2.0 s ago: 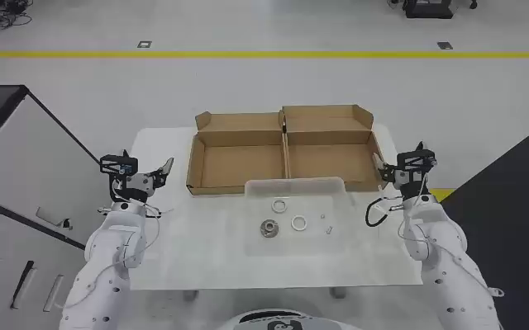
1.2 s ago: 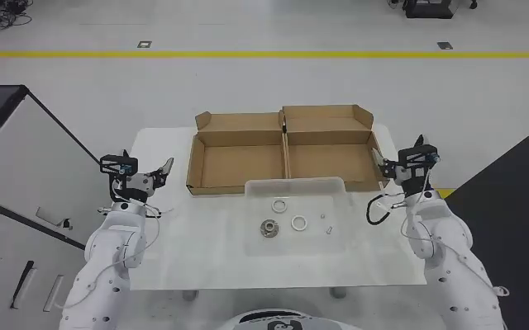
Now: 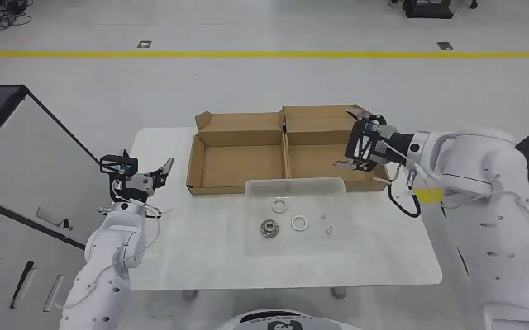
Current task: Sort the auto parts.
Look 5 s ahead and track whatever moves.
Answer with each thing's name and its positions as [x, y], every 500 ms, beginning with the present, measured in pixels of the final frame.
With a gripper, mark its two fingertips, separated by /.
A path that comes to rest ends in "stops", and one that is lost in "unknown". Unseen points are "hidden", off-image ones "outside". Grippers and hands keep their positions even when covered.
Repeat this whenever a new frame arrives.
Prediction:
robot's right gripper: [334, 167]/[352, 108] [319, 179]/[323, 121] [333, 199]/[321, 144] [338, 224]/[320, 172] [334, 234]/[315, 185] [333, 231]/[318, 183] [330, 237]/[319, 189] [331, 237]/[328, 190] [333, 229]/[332, 204] [331, 233]/[330, 211] [330, 235]/[329, 214]

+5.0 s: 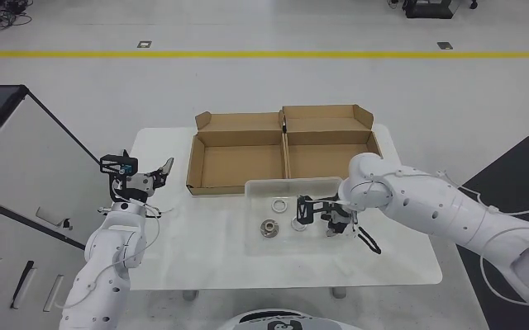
small silver bolt: hidden hidden hidden [329, 233] [329, 226] [327, 205] [315, 199] [303, 194] [293, 191] [295, 196] [283, 195]
robot's right gripper: [330, 235]/[329, 214] [331, 236]/[331, 217] [330, 236]/[329, 220] [330, 233]/[330, 222] [333, 221]/[333, 221] [330, 198]/[330, 198] [320, 191]/[320, 191] [310, 183]/[309, 183] [293, 184]/[293, 184] [299, 188]/[298, 188] [287, 190]/[286, 189]

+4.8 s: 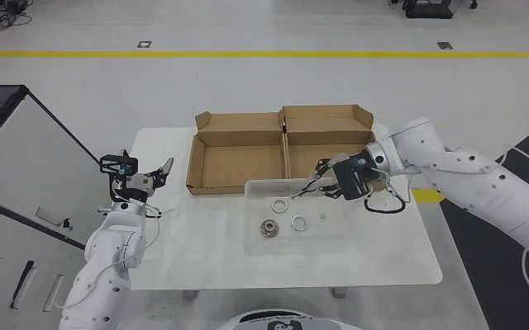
small silver bolt: [294, 196] [267, 193] [261, 181] [305, 202] [340, 201] [363, 197] [385, 209] [373, 198] [350, 187] [318, 196] [348, 204]
robot's right gripper: [298, 189]/[298, 188] [268, 189]/[268, 188] [266, 174]/[266, 173] [309, 191]/[309, 190] [354, 195]/[354, 194] [353, 181]/[353, 179] [401, 204]/[401, 203] [297, 174]/[297, 173] [370, 176]/[370, 174] [301, 187]/[301, 186] [362, 195]/[362, 194]

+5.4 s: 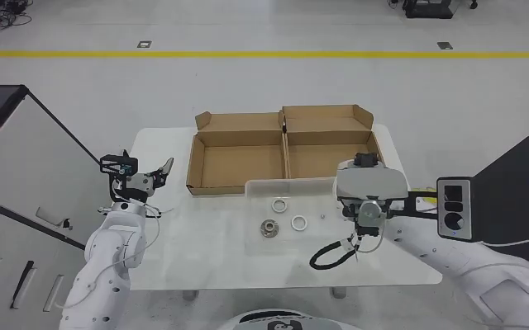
small silver bolt: [370, 211] [370, 211] [370, 211] [368, 176] [367, 141] [353, 122] [337, 107] [335, 134] [336, 137] [336, 139] hidden
robot's right gripper: [366, 197]/[366, 195] [366, 197]/[366, 195] [366, 197]/[366, 195] [343, 166]/[343, 165] [366, 137]/[366, 136] [373, 113]/[373, 112] [344, 103]/[344, 103] [338, 129]/[338, 128] [339, 132]/[339, 132] [339, 134]/[338, 134] [345, 132]/[345, 131]

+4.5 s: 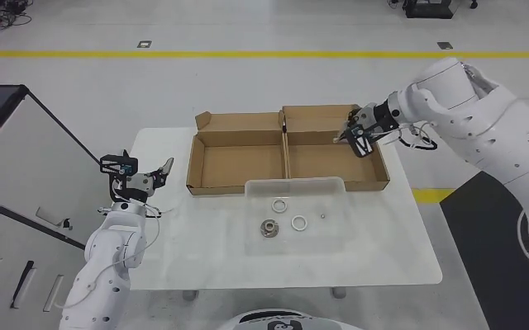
small silver bolt: [336, 139] hidden hidden hidden hidden hidden hidden [353, 167] stops
robot's right gripper: [339, 134]/[338, 134] [345, 132]/[345, 131] [347, 137]/[347, 137] [356, 142]/[356, 141] [356, 153]/[356, 152] [356, 162]/[356, 161] [355, 165]/[355, 165] [358, 169]/[353, 162] [362, 167]/[349, 143] [361, 166]/[342, 129] [353, 164]/[335, 127]

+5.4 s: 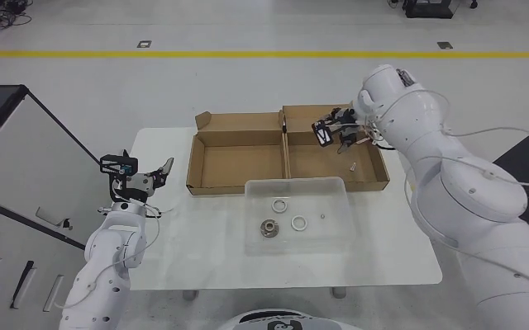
robot's right gripper: [341, 155]/[324, 116] [312, 154]/[298, 114] [302, 154]/[290, 113] [291, 150]/[277, 105] [304, 151]/[288, 106] [312, 166]/[296, 119] [317, 190]/[309, 140] [317, 201]/[314, 152] [318, 210]/[319, 162] [320, 224]/[327, 178] [324, 232]/[332, 189]

